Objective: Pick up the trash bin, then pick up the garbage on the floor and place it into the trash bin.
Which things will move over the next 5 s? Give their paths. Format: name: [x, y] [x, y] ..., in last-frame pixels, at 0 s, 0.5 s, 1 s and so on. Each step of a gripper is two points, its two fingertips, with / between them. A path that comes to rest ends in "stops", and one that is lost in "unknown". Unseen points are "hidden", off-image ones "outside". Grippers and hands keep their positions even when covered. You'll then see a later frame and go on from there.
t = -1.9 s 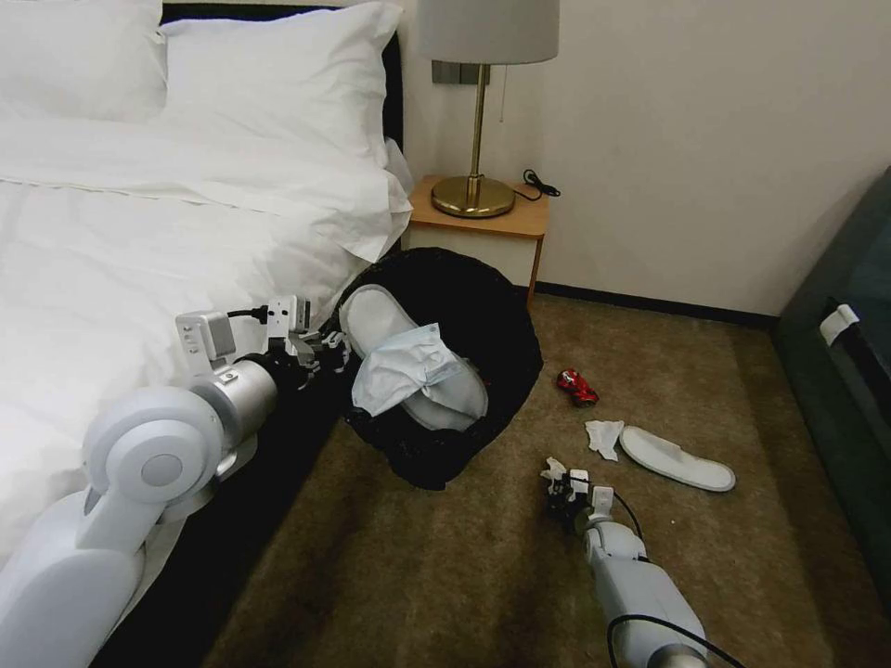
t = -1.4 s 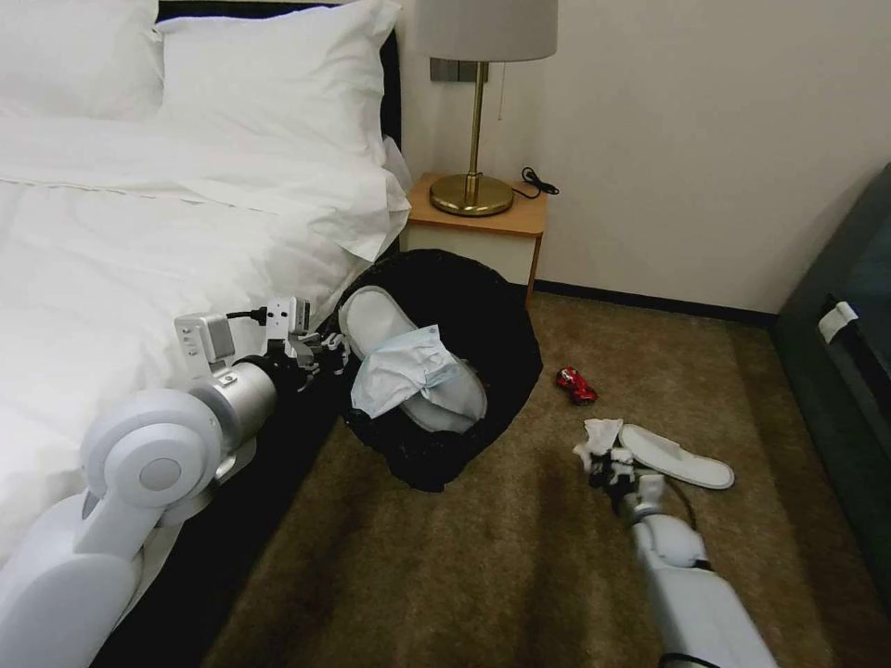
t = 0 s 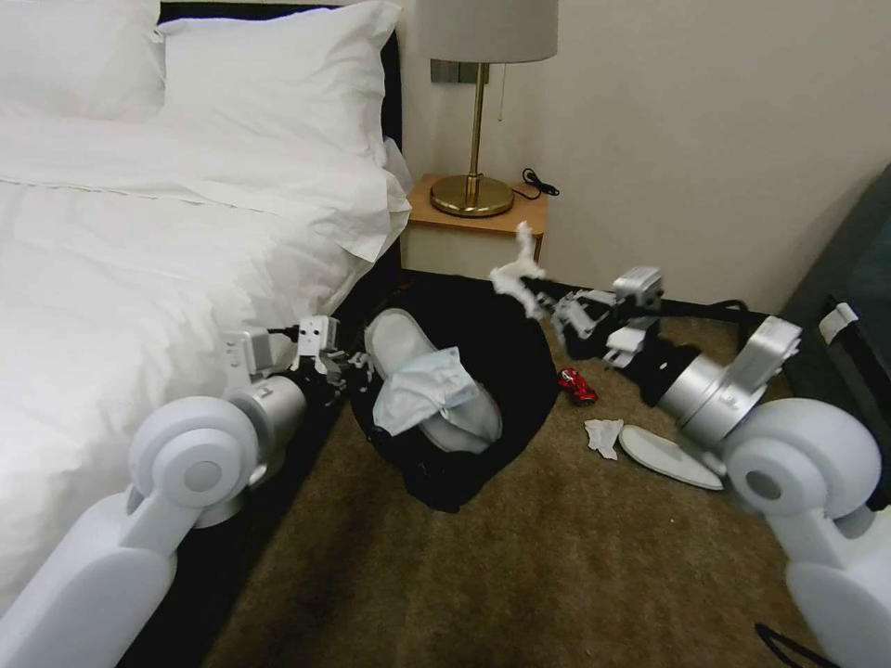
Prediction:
black trash bin: [455, 388] [468, 397] [471, 400] [463, 395] [456, 391] stops
white slipper with grey trim: [433, 383] [448, 391] [451, 393] [443, 388] [436, 384] [432, 388] stops
light blue face mask: [423, 391] [438, 400] [442, 402] [436, 397] [428, 394] [425, 397] [422, 401] [426, 402] [426, 401] [424, 399] [421, 396]
twisted white tissue: [517, 273] [473, 315] [464, 353] [477, 376] [489, 384] [486, 386] [483, 388] [487, 389] [488, 387] stops
white slipper: [675, 459] hidden hidden [675, 459] [675, 459] [675, 459] [675, 459] [688, 485] [700, 514] [703, 532] [704, 537]
crumpled white tissue: [603, 437] hidden [603, 437] [603, 437] [603, 437] [603, 437] [603, 437] [612, 461] [619, 487] [619, 504] [618, 508]
robot's left gripper: [378, 349]/[380, 349] [404, 361]/[405, 361] [400, 362]/[401, 362] [392, 355]/[393, 355] [379, 354]/[380, 354] [371, 355]/[372, 355] [377, 361]/[378, 361] [380, 361]/[381, 361] [381, 361]/[382, 361] [379, 357]/[380, 357] [377, 354]/[378, 354]
robot's right gripper: [534, 273]/[533, 273] [466, 341]/[462, 345] [507, 308]/[471, 331] [554, 269]/[496, 301] [610, 243]/[545, 258] [760, 319]/[683, 317] [799, 377]/[719, 362] [795, 384]/[714, 369] [783, 390]/[703, 376] [774, 394]/[696, 381] [786, 396]/[708, 383]

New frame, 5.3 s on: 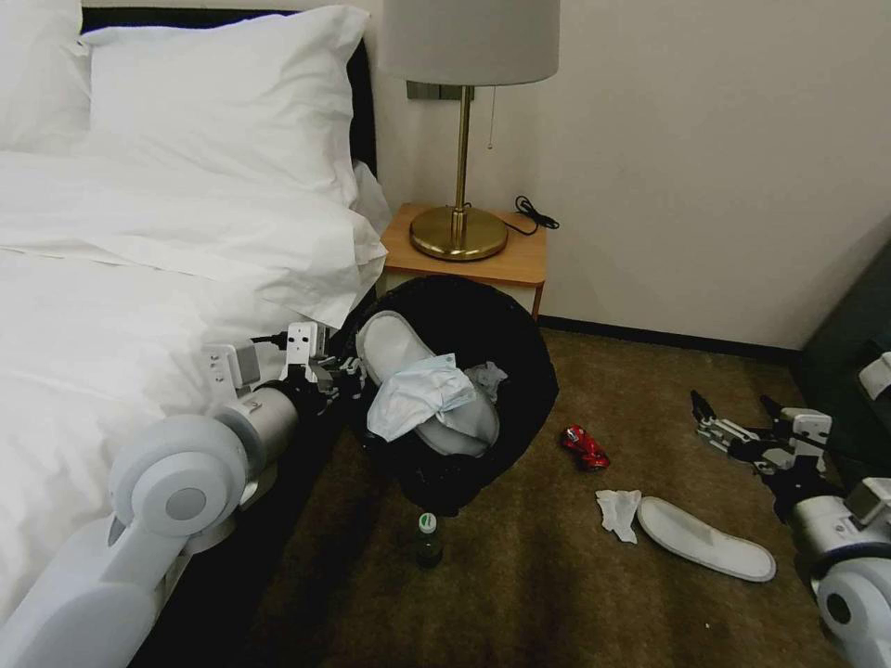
white slipper: [704, 540] [704, 540] [704, 540] [704, 540] [704, 540] [704, 540] [704, 540] [704, 540] [701, 542] [699, 544] [718, 491]
robot's right gripper: [764, 399]/[694, 394] [728, 404]/[670, 410] [704, 429]/[654, 439] [708, 463]/[666, 472] [733, 496]/[691, 501] [729, 509]/[687, 508] [716, 515]/[674, 514] [718, 532]/[678, 527] [690, 530]/[673, 527] [690, 528]/[689, 528] [712, 479]/[712, 478]

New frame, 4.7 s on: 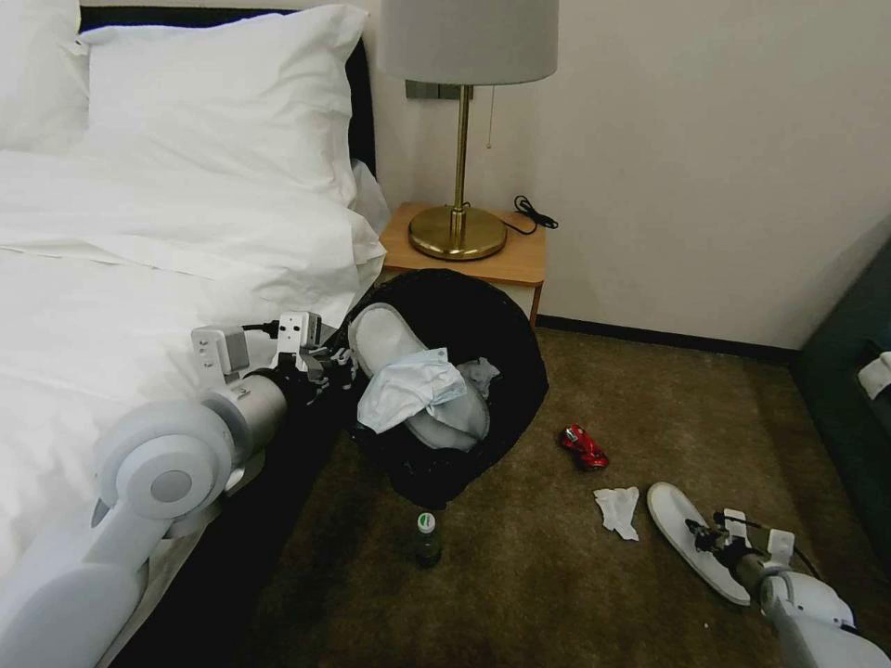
black trash bin: [444, 386] [447, 388] [454, 390] [454, 387] [454, 386] [455, 381] [445, 379] [443, 380] [437, 376] stops
white slipper with grey trim: [419, 379] [422, 381] [429, 383] [430, 379] [430, 377] [432, 374] [420, 372] [418, 373] [412, 369] [408, 357] [411, 359]
light blue face mask: [411, 388] [414, 391] [420, 392] [421, 388] [422, 387] [425, 384] hidden hidden hidden [406, 368] [408, 370]
twisted white tissue: [475, 377] [479, 379] [484, 381] [484, 378] [484, 377] hidden hidden [476, 373] [470, 369] stops
white slipper: [697, 544] [731, 455] [686, 322] [562, 261] [433, 250] [415, 299] [425, 370] [423, 372] [415, 372] [413, 382] [415, 385]
robot's left gripper: [365, 346]/[366, 346] [369, 349]/[370, 349] [375, 350]/[376, 350] [377, 347]/[378, 347] [378, 345]/[379, 345] [382, 342]/[383, 342] [376, 339]/[377, 339] [374, 340]/[375, 340] [365, 343]/[366, 343] [355, 331]/[356, 331] [361, 329]/[362, 329]
robot's right gripper: [690, 523]/[690, 523] [724, 431]/[724, 431] [691, 310]/[691, 310] [569, 229]/[569, 229] [440, 237]/[439, 237] [416, 285]/[416, 285] [435, 300]/[410, 314] [504, 258]/[453, 284] [635, 186]/[579, 190] [636, 353]/[596, 382] [609, 445]/[582, 487]

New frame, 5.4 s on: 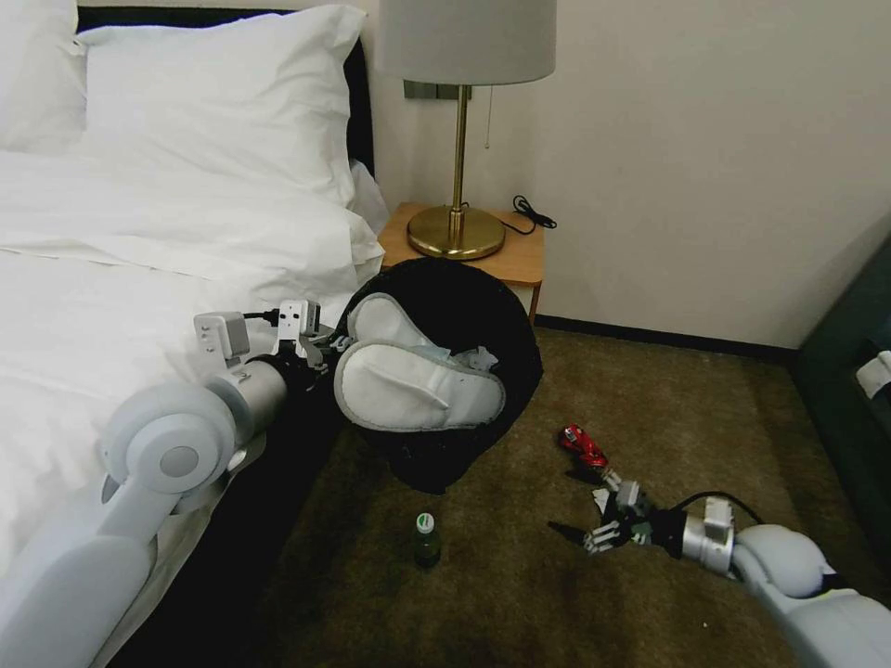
plastic water bottle with green label: [427, 540] [427, 540] [427, 540] [423, 537] [425, 539] [426, 540] [426, 540] [426, 540] [468, 518] [519, 491] [573, 448]
robot's right gripper: [567, 477]/[550, 527] [520, 490]/[507, 543] [494, 488]/[480, 537] [443, 486]/[427, 534] [438, 495]/[420, 542] [426, 494]/[407, 541] [423, 508]/[403, 555] [428, 519]/[408, 562] [424, 518]/[413, 539] [484, 467]/[477, 476] [562, 459]/[553, 467]

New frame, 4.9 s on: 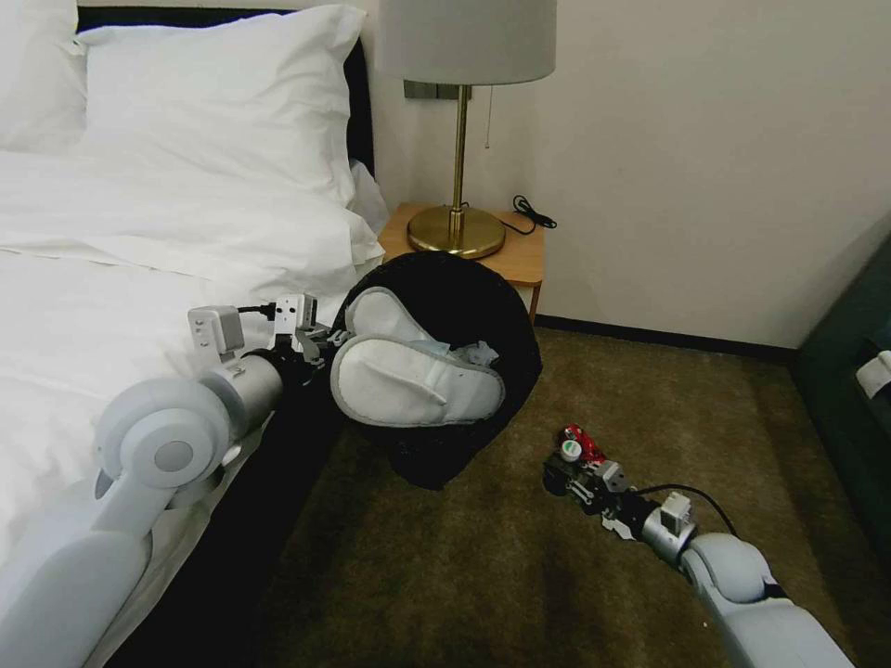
black trash bin: [436, 367] [447, 388] [470, 423] [486, 439] [485, 433] [482, 428] [480, 426] [476, 424] [461, 414] [451, 401] [450, 392]
white slipper with grey trim: [412, 355] [423, 376] [447, 410] [463, 425] [463, 419] [460, 415] [458, 413] [454, 412] [439, 405] [428, 392] [426, 384]
light blue face mask: [409, 365] [419, 385] [443, 419] hidden hidden hidden [452, 420] [448, 419] [434, 412] [425, 399] [423, 391]
twisted white tissue: [473, 359] [481, 381] [505, 419] [521, 436] hidden hidden hidden hidden hidden hidden hidden
white slipper: [416, 383] [425, 404] [449, 438] [464, 453] [463, 448] [460, 444] [458, 443] [454, 440] [441, 432] [432, 418] [430, 410]
plastic water bottle with green label: [561, 469] [619, 363] [596, 297] [521, 327] [495, 374] [511, 400] [533, 423] [530, 419] [513, 408] [503, 393] [502, 386]
robot's left gripper: [363, 328]/[364, 328] [368, 341]/[369, 341] [397, 383]/[398, 383] [419, 395]/[420, 395] [413, 387]/[414, 387] [412, 384]/[413, 384] [409, 382]/[410, 382] [403, 381]/[404, 381] [384, 376]/[385, 376] [376, 363]/[377, 363] [374, 355]/[376, 355]
robot's right gripper: [556, 457]/[547, 466] [620, 376]/[608, 382] [614, 247]/[601, 254] [508, 313]/[495, 322] [484, 333]/[463, 353] [515, 300]/[463, 350] [527, 282]/[472, 331] [573, 222]/[512, 258] [697, 230]/[629, 236] [724, 289]/[658, 288] [699, 395]/[642, 391]

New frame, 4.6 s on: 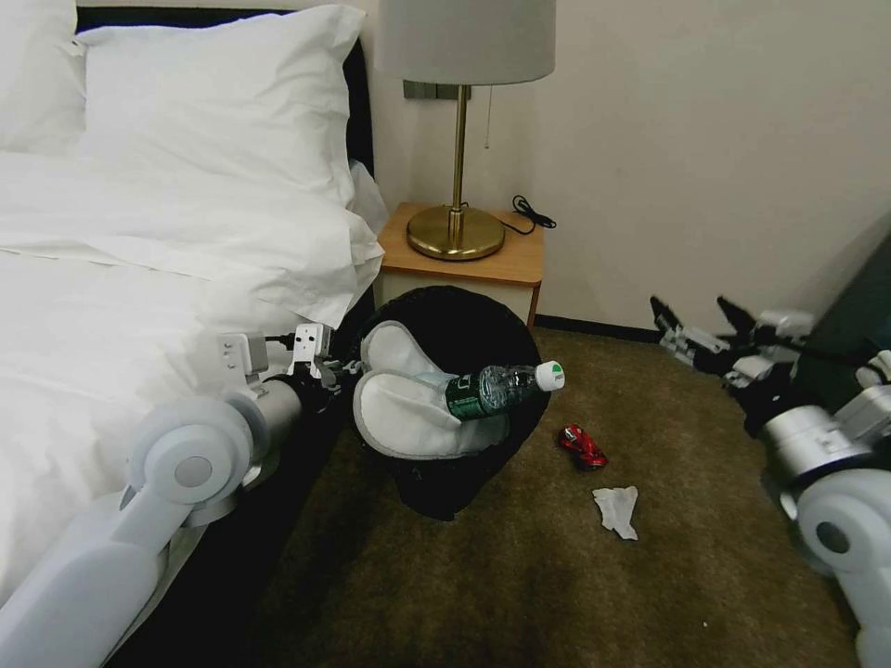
black trash bin: [450, 398] [450, 391] [449, 386] [450, 384] [454, 389] [458, 392] [458, 392] [456, 393] [459, 396] [465, 400] [469, 402]
white slipper: [430, 415] [430, 409] [429, 405] [430, 404] [433, 408] [436, 412] [437, 412] [435, 413] [437, 415] [443, 418] [447, 420]
plastic water bottle with green label: [501, 390] [503, 386] [504, 382] [507, 382] [511, 389] [514, 394] [516, 395] [514, 397] [515, 402] [518, 408] [520, 411]
crumpled white tissue: [617, 511] [617, 511] [617, 511] [617, 511] [617, 511] [617, 511] [615, 510] [646, 463] [643, 377] [604, 284] [516, 303]
robot's right gripper: [718, 311]/[653, 310] [694, 410]/[639, 406] [669, 484]/[621, 474] [637, 511]/[594, 498] [638, 518]/[594, 505] [628, 520]/[595, 509] [615, 514]/[606, 511] [626, 478]/[626, 478] [691, 375]/[691, 375] [611, 268]/[611, 268] [500, 322]/[500, 322]

